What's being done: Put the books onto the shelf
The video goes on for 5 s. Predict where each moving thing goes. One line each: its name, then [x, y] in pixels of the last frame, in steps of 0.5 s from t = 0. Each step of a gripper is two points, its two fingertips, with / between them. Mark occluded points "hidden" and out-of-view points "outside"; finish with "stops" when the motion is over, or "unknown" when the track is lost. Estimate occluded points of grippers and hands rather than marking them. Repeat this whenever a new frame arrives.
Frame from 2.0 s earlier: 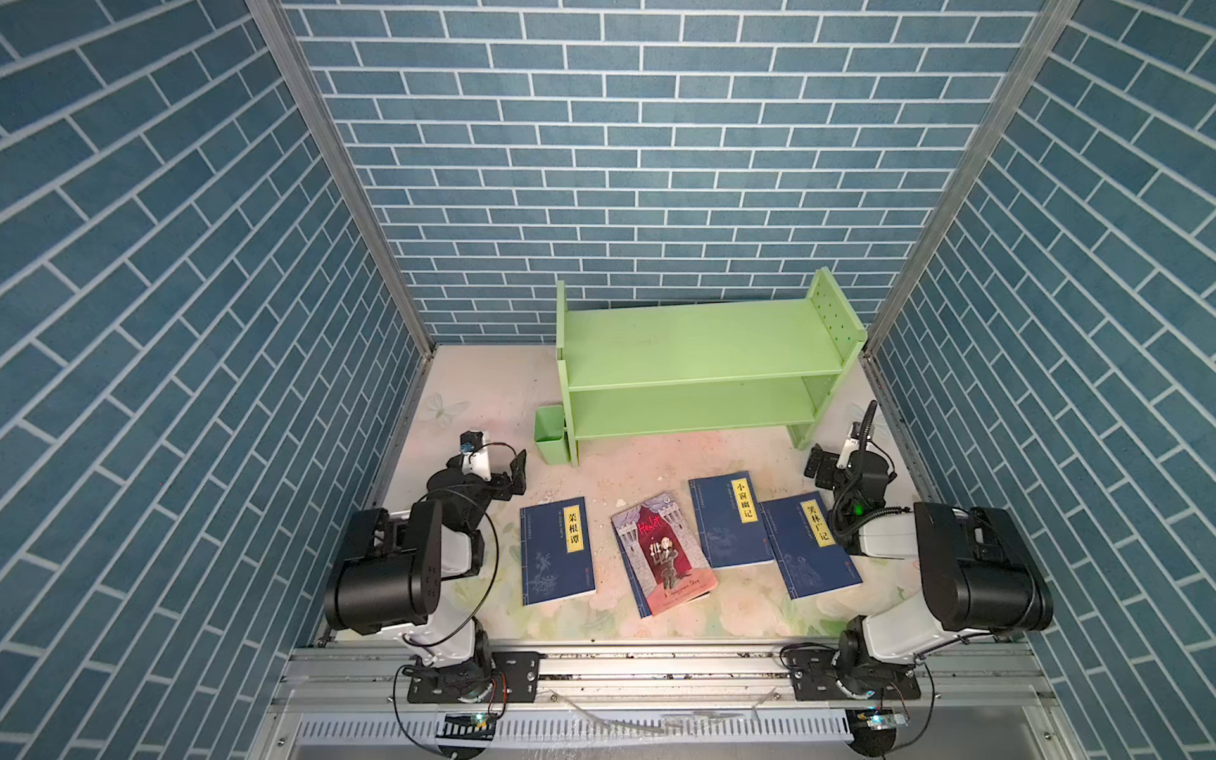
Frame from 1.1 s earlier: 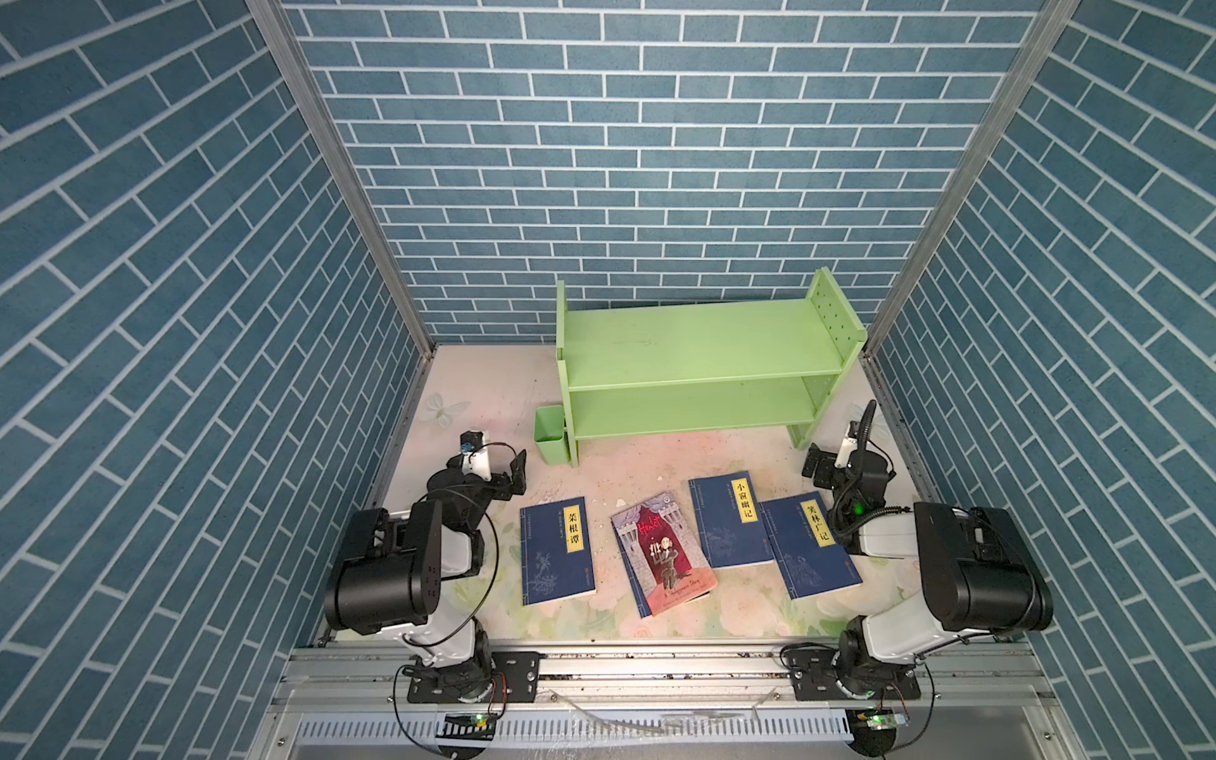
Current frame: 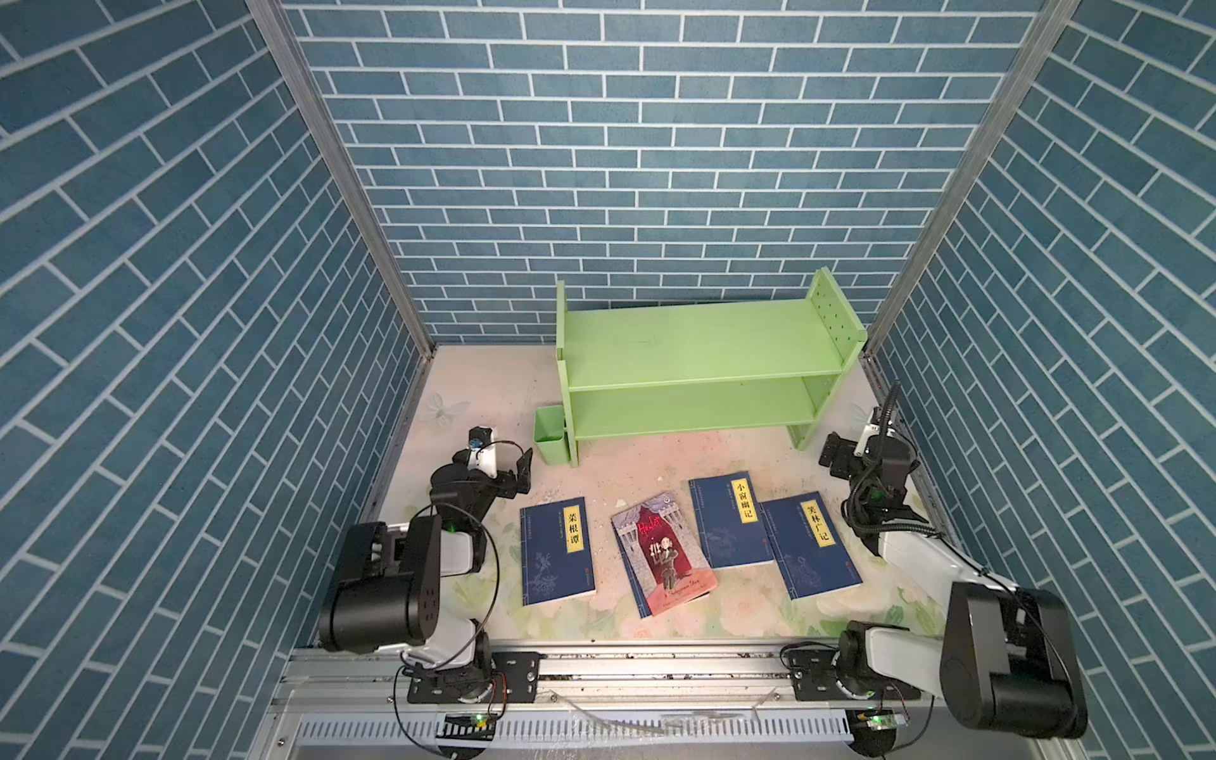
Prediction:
robot's left gripper: [488, 444]/[531, 451] [504, 443]/[544, 461] [502, 438]/[543, 451] [541, 474]/[575, 476] [584, 503]/[619, 504] [602, 535]/[639, 536] [619, 548]/[653, 549] [627, 554]/[660, 556] stops
robot's right gripper: [834, 435]/[883, 447] [821, 455]/[869, 476] [764, 500]/[800, 512] [730, 540]/[752, 544] [705, 550]/[724, 551] [696, 553]/[713, 555] [693, 553]/[709, 554] [693, 555]/[704, 555] [693, 555]/[699, 555] [688, 556]/[695, 556] [686, 552]/[686, 552]

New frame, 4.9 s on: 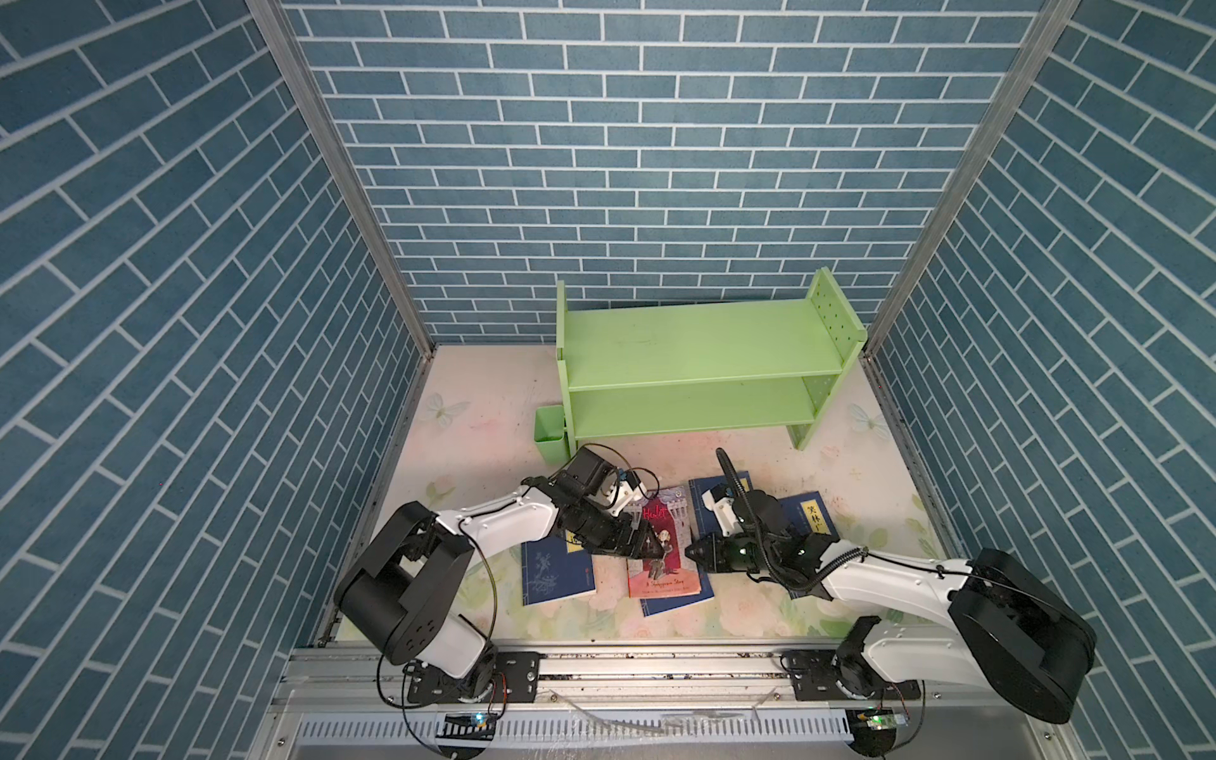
pink and red illustrated book: [661, 541] [661, 534] [669, 521] [663, 518] [659, 517] [653, 515] [646, 503] [652, 481] [657, 465] [659, 476] [680, 493]
robot's left gripper: [630, 552]/[663, 555] [619, 536]/[651, 538] [618, 528]/[645, 524] [622, 526]/[646, 521] [634, 526]/[644, 522] [637, 522]/[638, 522] [629, 506]/[631, 506] [637, 489]/[638, 488] [641, 472]/[642, 471] [632, 484]/[634, 483] [598, 504]/[621, 491]
robot's right gripper: [686, 553]/[687, 553] [686, 545]/[687, 545] [694, 533]/[695, 533] [691, 531]/[692, 531] [687, 527]/[687, 528] [686, 521]/[695, 527] [719, 506]/[728, 521] [680, 521]/[691, 542] [653, 514]/[662, 531] [646, 507]/[646, 508] [686, 521]/[686, 522]

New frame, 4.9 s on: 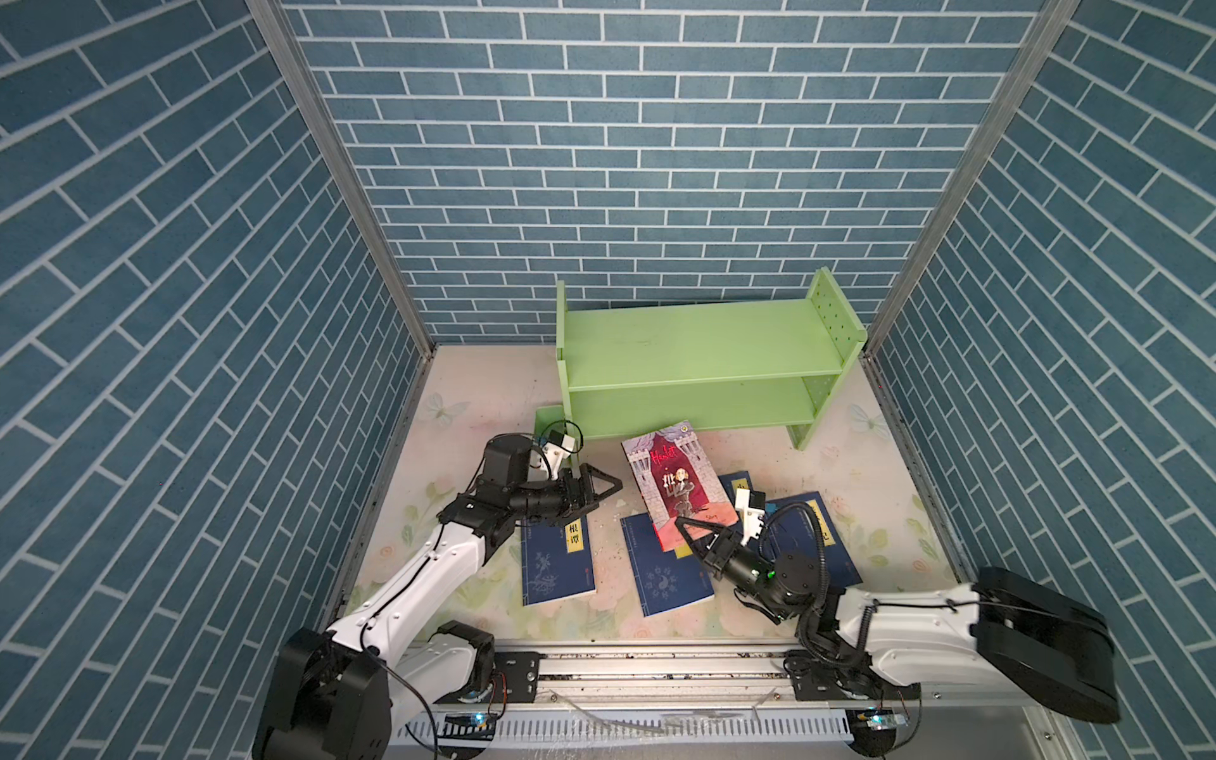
pink and red illustrated book: [678, 486] [687, 521] [684, 541] [667, 542] [653, 529] [638, 501] [625, 474] [628, 465] [630, 459] [634, 450] [662, 429]
robot's left gripper: [600, 502]/[621, 485] [617, 491]/[627, 485] [615, 511]/[625, 507] [611, 513]/[623, 509] [620, 516]/[622, 514] [602, 493]/[603, 492] [595, 477]/[596, 476] [598, 469]/[598, 468] [598, 463]/[599, 462] [597, 467]/[598, 465] [567, 476]/[586, 461]
robot's right gripper: [678, 520]/[678, 520] [739, 546]/[740, 546] [701, 577]/[702, 576] [699, 572]/[700, 571] [689, 560]/[690, 560] [702, 532]/[720, 538] [682, 516]/[696, 530] [655, 500]/[666, 511] [651, 483]/[655, 488] [654, 479]/[654, 479] [685, 458]/[685, 459]

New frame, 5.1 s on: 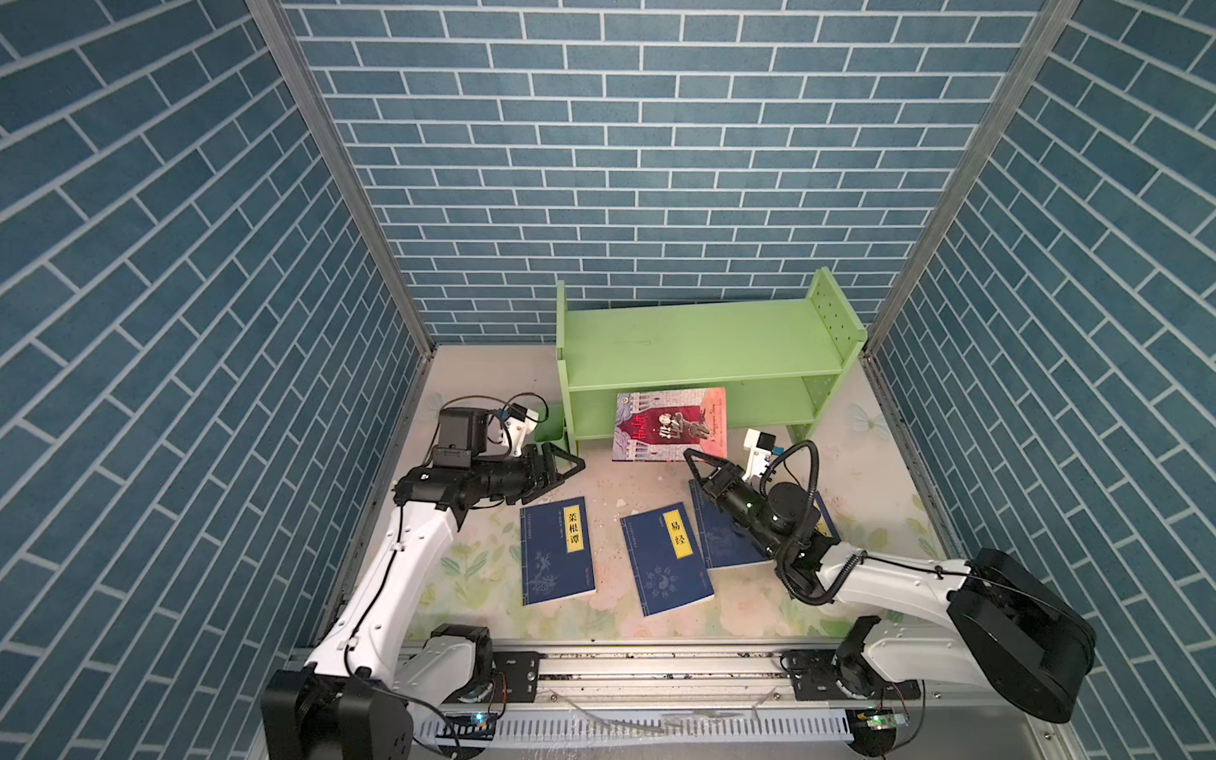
pink and red illustrated book: [669, 424] [654, 413] [636, 406] stops
robot's left gripper: [565, 477]/[584, 464] [563, 450]/[583, 452] [569, 414]/[586, 412] [571, 401]/[587, 398] [572, 402]/[587, 398] [565, 410]/[585, 406] [562, 416]/[583, 415] [539, 459]/[567, 470] [547, 458]/[575, 470] stops
robot's right gripper: [688, 451]/[688, 452] [674, 434]/[674, 435] [655, 421]/[655, 422] [650, 420]/[651, 424] [646, 414]/[648, 424] [646, 418]/[650, 434] [656, 434]/[661, 450] [677, 445]/[679, 449] [696, 436]/[697, 438] [695, 422]/[695, 423] [682, 417]/[682, 418]

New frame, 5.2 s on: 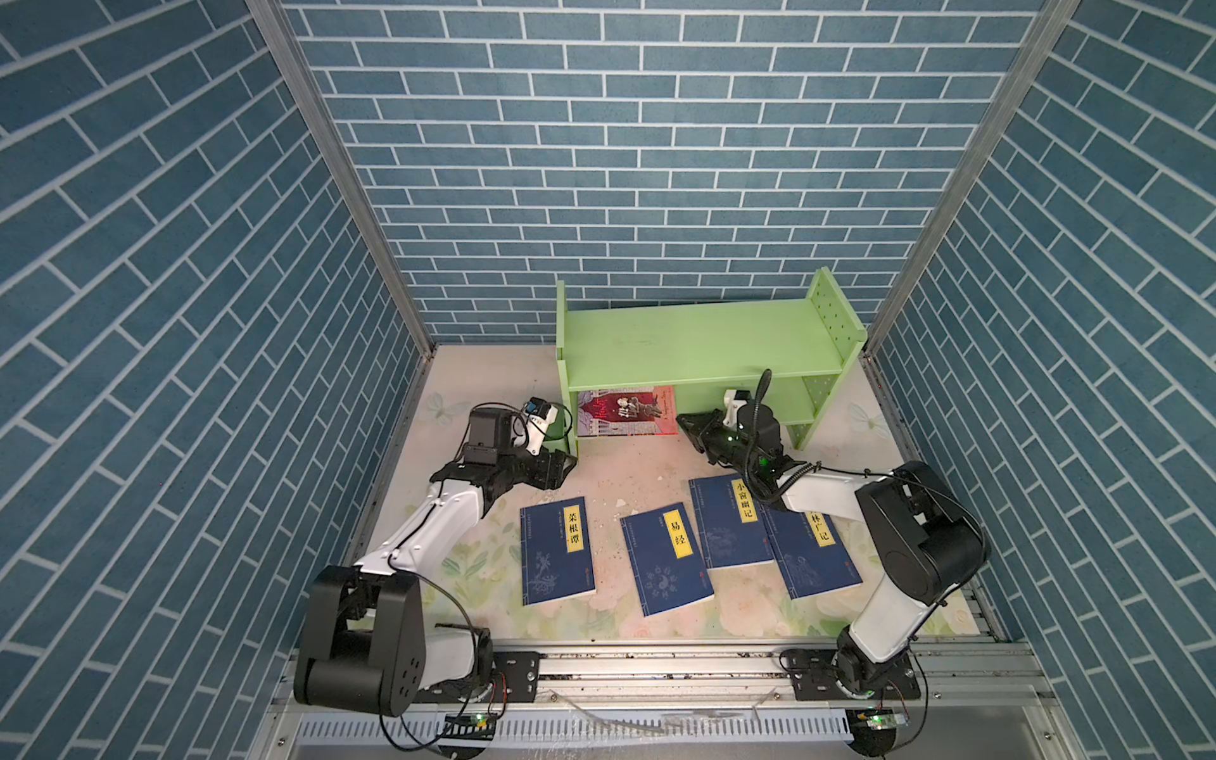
robot's left gripper: [550, 453]/[576, 462] [550, 454]/[576, 462] [549, 457]/[575, 465] [552, 462]/[578, 469] [553, 462]/[579, 469] [553, 462]/[579, 469] [553, 462]/[579, 469] [551, 466]/[577, 471] [579, 502]/[596, 489] [588, 520]/[608, 507] [604, 553]/[629, 543]
robot's right gripper: [679, 417]/[680, 418] [676, 415]/[677, 417] [686, 417]/[687, 420] [688, 432]/[688, 432] [674, 438]/[674, 438] [669, 435]/[669, 436] [667, 431]/[667, 432] [676, 454]/[678, 457] [680, 533]/[696, 540] [686, 558]/[703, 564] [672, 564]/[686, 568]

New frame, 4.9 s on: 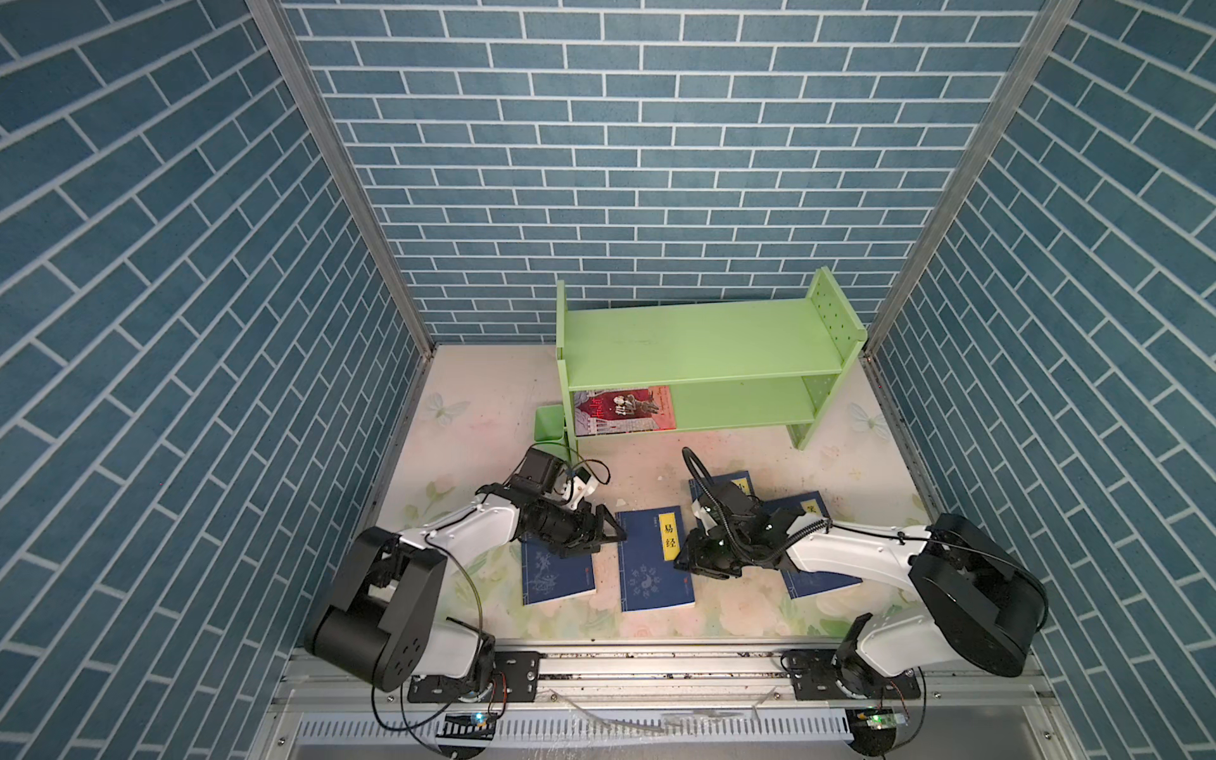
blue book with yellow label: [656, 557] [644, 553] [641, 548] [640, 547] [639, 535] [634, 511] [628, 496] [622, 438] [614, 366] [613, 348] [612, 351]
robot's left gripper: [601, 548]/[625, 537] [604, 557]/[630, 549] [608, 555]/[634, 547] [604, 549]/[630, 545] [577, 487]/[595, 486] [585, 495]/[597, 489] [607, 493]/[610, 491] [606, 446]/[607, 447] [596, 361]/[598, 360] stops
robot's right gripper: [675, 566]/[689, 569] [659, 553]/[673, 558] [660, 555]/[663, 556] [659, 553]/[662, 554] [661, 542]/[664, 543] [659, 507]/[661, 508] [651, 497]/[653, 498] [695, 464]/[708, 467] [690, 424]/[697, 425] [635, 399]/[639, 401] [629, 384]/[630, 385]

